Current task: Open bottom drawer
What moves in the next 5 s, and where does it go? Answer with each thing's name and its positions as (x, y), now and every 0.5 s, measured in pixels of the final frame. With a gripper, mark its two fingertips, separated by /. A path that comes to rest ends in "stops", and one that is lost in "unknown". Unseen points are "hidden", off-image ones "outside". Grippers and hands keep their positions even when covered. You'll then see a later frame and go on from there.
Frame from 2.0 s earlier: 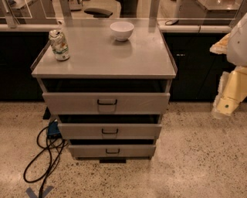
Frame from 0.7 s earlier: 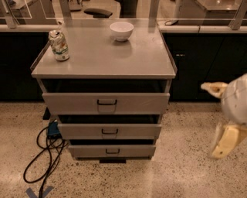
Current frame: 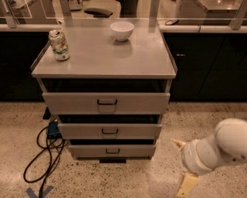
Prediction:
robot gripper with yellow fingers: (172, 140)/(178, 196) (162, 153)/(165, 196) (158, 154)/(157, 196) (156, 155)/(154, 196) (149, 161)/(145, 196) (142, 159)/(134, 193) (139, 156)/(129, 188) (140, 153)/(129, 184) (145, 145)/(132, 174) (146, 141)/(135, 168) (146, 139)/(135, 166)

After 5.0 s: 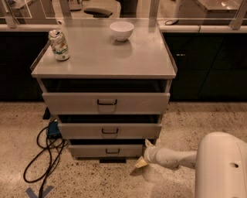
robot gripper with yellow fingers: (146, 139)/(135, 166) (147, 140)/(135, 165) (147, 140)/(133, 166) (145, 139)/(132, 162) (145, 139)/(131, 161) (145, 140)/(132, 160) (146, 142)/(133, 161) (146, 143)/(134, 158) (145, 143)/(136, 155) (144, 144)/(137, 153) (142, 147)/(139, 154)

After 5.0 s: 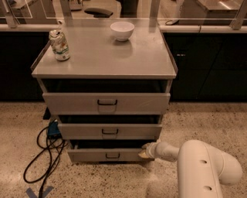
grey drawer with black handle: (112, 149) (112, 150) (111, 152) (111, 154) (111, 155) (112, 154) (112, 156) (112, 157) (112, 159) stops
robot gripper with yellow fingers: (142, 147)/(139, 154) (143, 148)/(139, 156) (142, 150)/(139, 158) (143, 152)/(139, 160) (144, 154)/(140, 162) (144, 154)/(140, 162) (144, 155)/(140, 164) (145, 157)/(140, 166) (146, 161)/(141, 169) (146, 163)/(142, 171) (146, 164)/(142, 171)

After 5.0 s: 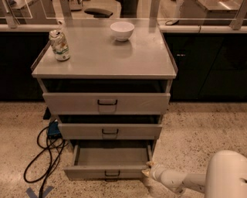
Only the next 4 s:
robot gripper with yellow fingers: (146, 164)/(142, 171) (147, 165)/(142, 174) (147, 166)/(142, 174) (148, 169)/(143, 177) (149, 173)/(146, 178) (152, 179)/(149, 184) (160, 196)/(157, 196) outside outside

